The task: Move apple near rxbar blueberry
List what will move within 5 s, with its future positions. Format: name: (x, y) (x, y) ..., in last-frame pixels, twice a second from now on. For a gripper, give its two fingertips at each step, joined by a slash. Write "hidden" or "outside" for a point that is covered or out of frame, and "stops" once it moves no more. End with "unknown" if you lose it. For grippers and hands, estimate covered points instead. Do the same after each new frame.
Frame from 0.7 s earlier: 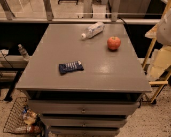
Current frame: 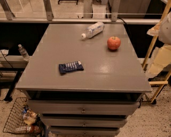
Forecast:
red apple: (114, 43) (114, 43) (114, 43) (114, 43) (114, 43) (114, 43) (113, 43) (111, 44) (112, 42) (110, 38) (105, 39)
robot gripper: (148, 76)/(148, 33) (144, 65)/(153, 28) (140, 53)/(158, 23) (135, 52)/(152, 24) (119, 49)/(135, 27) (110, 48)/(128, 29) (107, 48)/(120, 33) (105, 47)/(112, 38) (106, 45)/(110, 37) (105, 42)/(109, 32) (101, 45)/(103, 33)

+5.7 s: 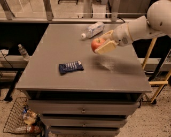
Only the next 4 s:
red apple: (99, 46) (91, 51) (88, 55) (88, 57) stops
robot gripper: (96, 52)/(98, 40) (89, 57)/(90, 45) (86, 62)/(87, 49) (86, 64)/(87, 52) (86, 65)/(87, 52) (85, 66)/(87, 53) (85, 67)/(87, 53) (88, 71)/(90, 49) (90, 72)/(92, 46)

